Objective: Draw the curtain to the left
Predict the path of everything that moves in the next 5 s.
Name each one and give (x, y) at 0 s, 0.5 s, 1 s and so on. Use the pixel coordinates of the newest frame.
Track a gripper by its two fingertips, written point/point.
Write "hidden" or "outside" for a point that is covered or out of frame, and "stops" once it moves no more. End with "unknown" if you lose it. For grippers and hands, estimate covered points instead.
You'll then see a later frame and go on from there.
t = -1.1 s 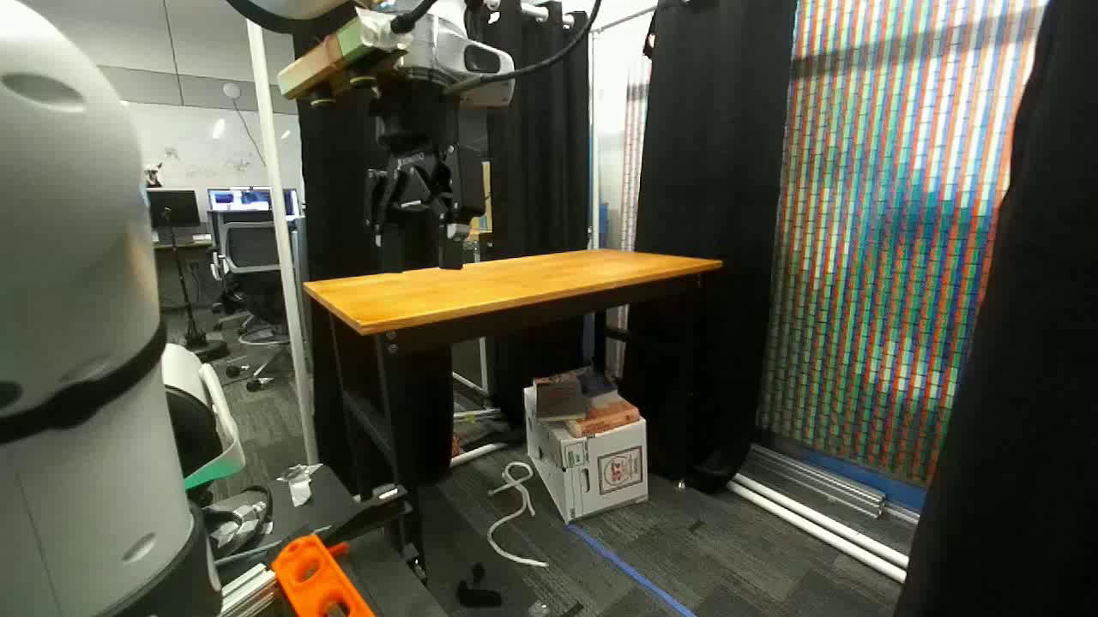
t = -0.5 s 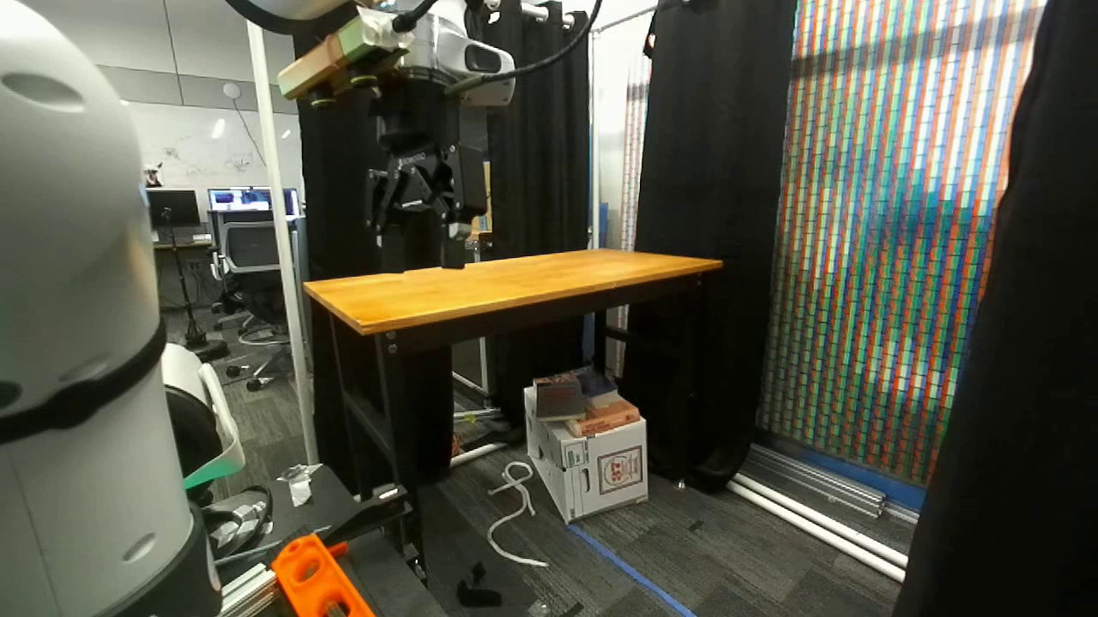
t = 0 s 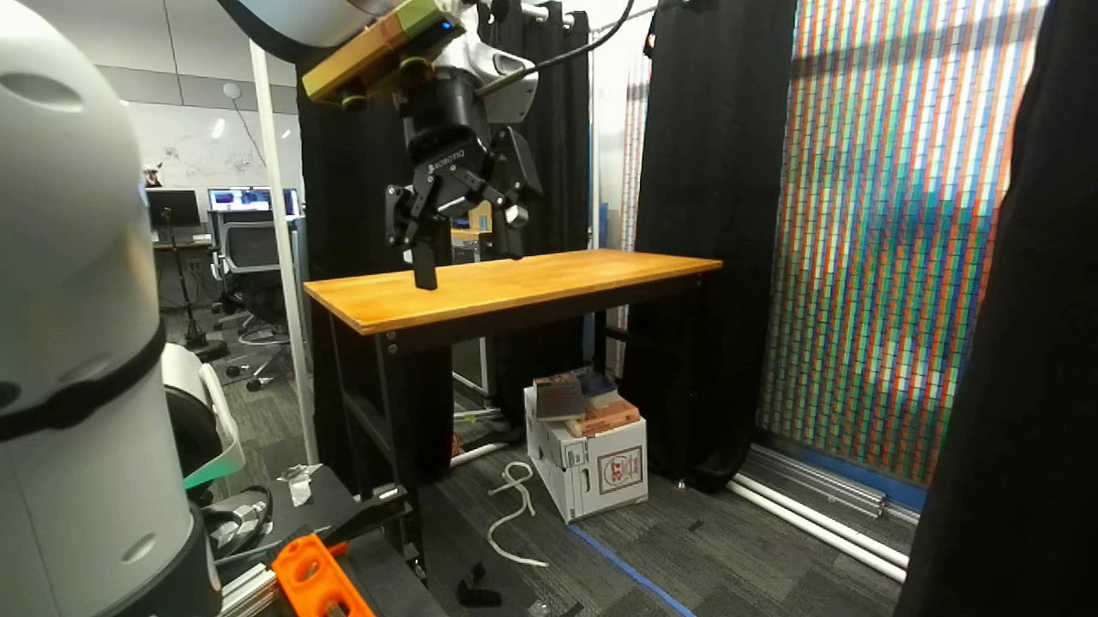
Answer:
black curtain: (1033, 351) (1033, 351) (1033, 351) (1034, 352) (1042, 354) (1027, 346) (997, 331) (920, 314) (830, 308) (784, 306) (765, 305)
gripper: (516, 255)/(435, 286) (627, 268)/(530, 313) (803, 271)/(710, 323) (1007, 295)/(879, 353) outside/(1000, 365) (1076, 344)/(1055, 353) (968, 359)/(965, 360) (730, 320)/(728, 320) (545, 275)/(543, 276) (449, 259)/(448, 259) (426, 249)/(425, 249)

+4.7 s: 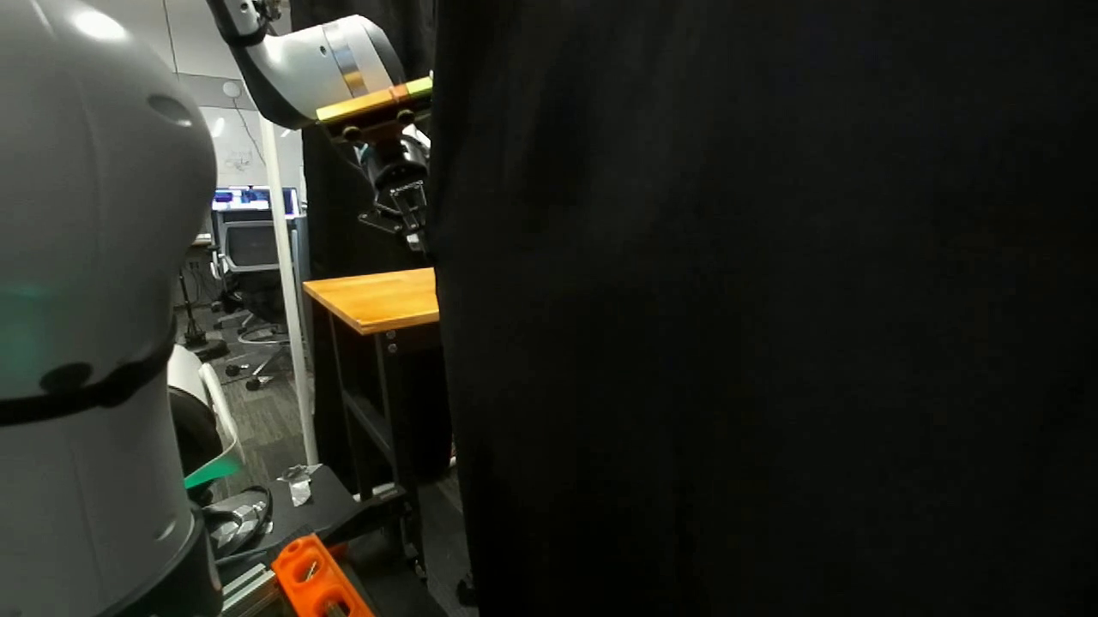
black curtain: (772, 305) (759, 305) (751, 305) (755, 305) (767, 306) (781, 306) (794, 307) (791, 307) (791, 307) (781, 307) (772, 307)
gripper: (437, 254)/(436, 254) (413, 250)/(412, 251) (401, 248)/(400, 248) (406, 248)/(405, 249) (408, 250)/(407, 250) (418, 250)/(396, 261) (430, 240)/(381, 269) (410, 257)/(367, 283) (449, 254)/(407, 269) (483, 247)/(437, 243) (516, 225)/(478, 208)

